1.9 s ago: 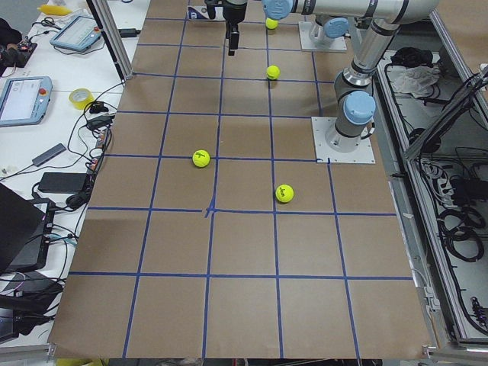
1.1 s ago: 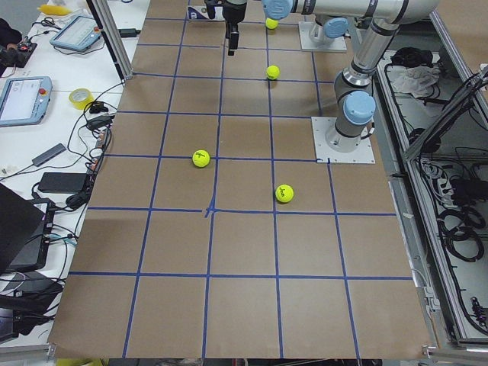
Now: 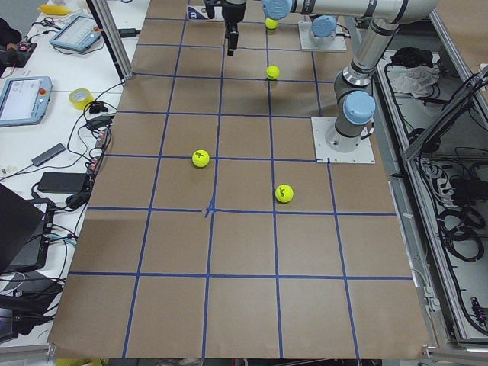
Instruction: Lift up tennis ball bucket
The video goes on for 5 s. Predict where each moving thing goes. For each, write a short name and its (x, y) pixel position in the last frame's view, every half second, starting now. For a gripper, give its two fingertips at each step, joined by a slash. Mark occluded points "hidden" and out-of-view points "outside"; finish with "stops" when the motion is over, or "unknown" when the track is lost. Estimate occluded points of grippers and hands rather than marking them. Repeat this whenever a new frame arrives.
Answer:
clear tennis ball can with white and navy label: (207, 13) (207, 13) (207, 13) (207, 13) (207, 13) (205, 11) (204, 9) (204, 19) (204, 30) (206, 43) (209, 56)
robot's right gripper: outside (185, 13)/(186, 3) (189, 18)/(190, 9) (192, 20)/(193, 11) (193, 20)/(193, 12) (191, 13)/(192, 6) (191, 15)/(188, 8) (196, 24)/(190, 17) (203, 37)/(192, 32) (208, 62)/(194, 58) (212, 78)/(198, 75)

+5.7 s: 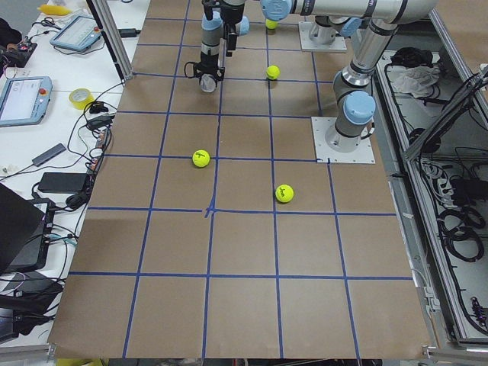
clear tennis ball can with white and navy label: (213, 74) (213, 77) (214, 79) (214, 82) (214, 82) (214, 82) (214, 82) (214, 82) (214, 82) (211, 75) (207, 65)
robot's left gripper: (229, 57)/(226, 41) (228, 58)/(225, 42) (228, 58)/(225, 42) (228, 59)/(225, 43) (226, 62)/(225, 46) (218, 76)/(219, 59) (207, 95)/(210, 79) (209, 100)/(211, 82) (208, 95)/(207, 77) (209, 86)/(208, 78) (207, 71)/(206, 68)
robot's right gripper: (216, 88)/(202, 85) (217, 90)/(203, 87) (219, 92)/(202, 87) (215, 83)/(197, 78) (201, 53)/(184, 45) (203, 18)/(187, 9) outside outside outside outside outside

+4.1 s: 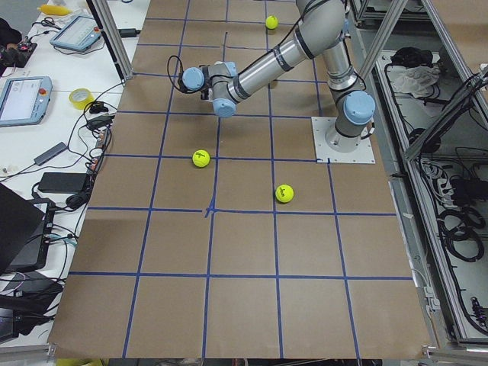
clear tennis ball can with white and navy label: (214, 82) (210, 72) (206, 63) (201, 61) (195, 68) (191, 72) (190, 75) stops
robot's left gripper: (208, 92)/(207, 75) (208, 83)/(208, 79) (205, 64)/(205, 62) (194, 48)/(194, 47) (190, 50)/(190, 49) (190, 54)/(191, 53) (190, 56)/(191, 56) (189, 57)/(190, 54) (193, 48)/(197, 36) (222, 34)/(225, 20) (234, 43)/(235, 29)

